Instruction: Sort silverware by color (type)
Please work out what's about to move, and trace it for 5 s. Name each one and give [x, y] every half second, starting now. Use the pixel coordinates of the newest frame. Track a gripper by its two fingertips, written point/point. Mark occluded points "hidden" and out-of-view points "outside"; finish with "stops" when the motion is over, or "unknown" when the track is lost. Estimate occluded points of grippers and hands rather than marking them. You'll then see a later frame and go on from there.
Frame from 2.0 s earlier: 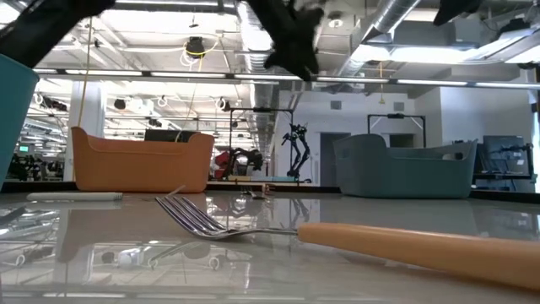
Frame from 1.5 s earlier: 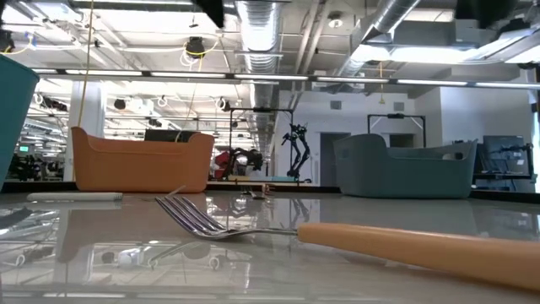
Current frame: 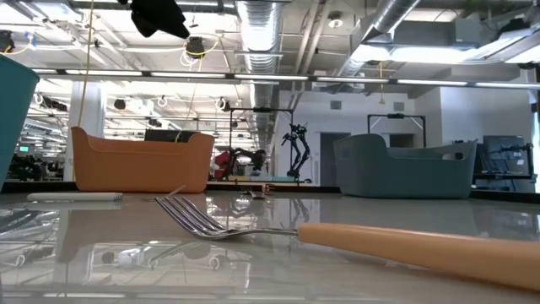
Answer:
dark metal fork: hidden hidden [488, 95] [338, 31] [270, 30] [250, 37] [250, 36] [251, 35] [239, 35] [219, 35] hidden
robot's left gripper: [189, 33]/[185, 20] [198, 40]/[195, 28] [173, 59]/[169, 48] outside outside [237, 0]/outside outside outside outside outside outside
robot's right gripper: outside outside outside [311, 2]/[311, 4] [248, 13]/[248, 15] [236, 22]/[237, 23] [236, 20]/[236, 21] [236, 17]/[236, 19] [235, 13]/[237, 21] outside/[261, 16] [272, 2]/[269, 27]

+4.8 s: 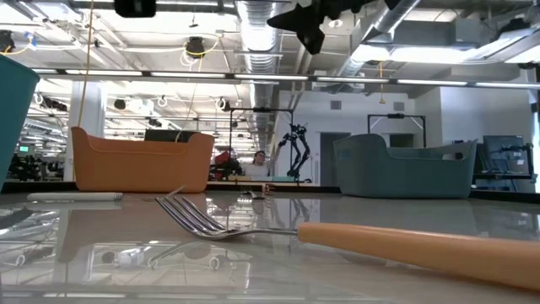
robot's left gripper: outside outside outside outside outside outside outside outside outside [205, 90]/[212, 76] [236, 124]/[246, 113]
robot's right gripper: outside/[270, 23] [272, 4]/[269, 28] [272, 4]/[269, 29] [271, 4]/[270, 30] [271, 4]/[270, 31] [272, 5]/[271, 32] [272, 5]/[270, 31] [271, 5]/[270, 32] [269, 3]/[270, 30] [302, 28]/[303, 57] [363, 59]/[355, 77]

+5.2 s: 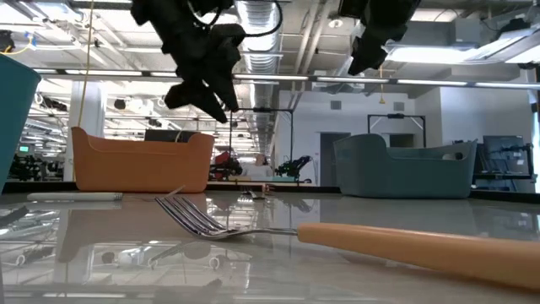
pink-handled fork: [267, 189] [267, 189] [267, 189] [267, 189] [267, 189] [267, 189] [267, 189] [267, 189] [267, 189] [268, 165] [270, 124]
robot's left gripper: [229, 122]/[239, 112] [151, 138]/[151, 134] [120, 173]/[115, 172] [119, 189]/[114, 189] [111, 208]/[107, 210] [125, 202]/[123, 204] [132, 179]/[128, 182] [130, 124]/[126, 126] [121, 130]/[118, 136] [122, 130]/[119, 135] [148, 105]/[151, 103]
robot's right gripper: [357, 57]/[351, 74] [328, 77]/[328, 93] [316, 73]/[316, 90] [315, 74]/[315, 92] [313, 73]/[314, 91] [312, 72]/[314, 90] [272, 107]/[287, 120] [251, 162]/[268, 168] [261, 180]/[275, 182] [268, 188]/[271, 188] [278, 142]/[278, 142]

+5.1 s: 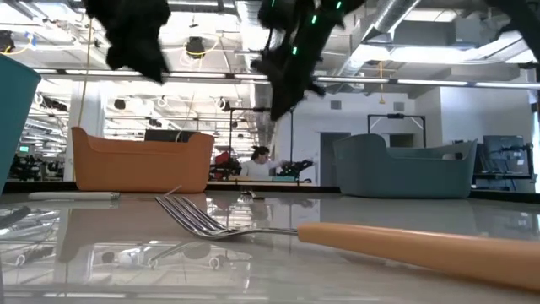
pink-handled fork: [270, 116] [218, 40] [215, 33] [209, 31] [185, 56] [161, 102] hidden hidden hidden hidden hidden
silver metal fork: [251, 195] [251, 195] [251, 195] [251, 195] [251, 195] [251, 195] [251, 195] [251, 195] [251, 195] [251, 195] [260, 167]
robot's left gripper: [164, 87]/[169, 80] [204, 48]/[209, 30] [224, 43]/[231, 27] [230, 25]/[231, 23] [218, 47]/[218, 47] [157, 123]/[157, 123] [144, 157]/[145, 159] [147, 132]/[152, 134] [171, 58]/[169, 44] [165, 43]/[161, 28] [164, 44]/[163, 29]
robot's right gripper: [274, 123]/[274, 123] [243, 48]/[243, 48] [239, 41]/[240, 42] [235, 38]/[235, 39] [245, 40]/[248, 47] [267, 47]/[274, 60] [271, 42]/[278, 58] [288, 40]/[293, 57] [243, 63]/[261, 79] [248, 161]/[268, 167] [239, 189]/[258, 194]

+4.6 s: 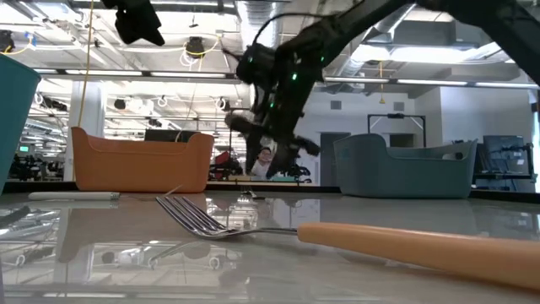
silver metal fork: [251, 195] [263, 160] [274, 125] [285, 89] [281, 50] [275, 43] [271, 44] [242, 58] hidden hidden hidden
robot's left gripper: [164, 43]/[161, 27] [164, 44]/[164, 29] [163, 43]/[165, 28] [189, 38]/[195, 24] [234, 43]/[239, 22] [238, 52]/[244, 33] [241, 42]/[241, 41] [233, 52]/[233, 52] outside outside outside
robot's right gripper: [248, 171]/[268, 176] [240, 196]/[259, 200] [264, 203]/[264, 203] [287, 98]/[287, 99] [288, 49]/[288, 49] [270, 43]/[271, 43] [271, 44]/[271, 44] [284, 31]/[289, 41] [308, 20]/[314, 34] [294, 42]/[300, 55] [289, 32]/[295, 48]

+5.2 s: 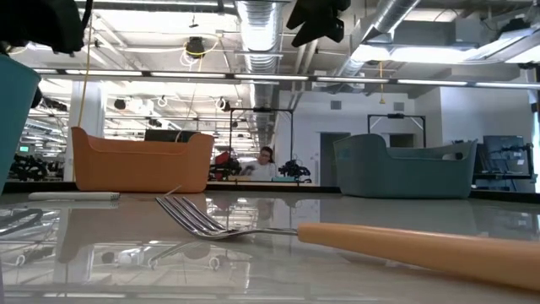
white-handled fork: [96, 196] [96, 196] [96, 196] [96, 196] [96, 196] [96, 196] [96, 196] [135, 183] [202, 131] [254, 65] [283, 12]
robot's left gripper: outside outside outside [151, 146]/[149, 138] [146, 179]/[142, 178] [120, 197]/[114, 198] [118, 204]/[112, 207] [129, 199]/[128, 200] [206, 140]/[205, 141] [271, 50]/[271, 49] outside
robot's right gripper: [290, 30]/[295, 47] [289, 30]/[295, 47] [289, 30]/[295, 47] [296, 22]/[301, 42] [305, 24]/[310, 44] [305, 28]/[309, 47] [303, 32]/[309, 49] [319, 38]/[323, 54] [365, 14]/[365, 30] [346, 24]/[349, 46] [299, 8]/[299, 31]

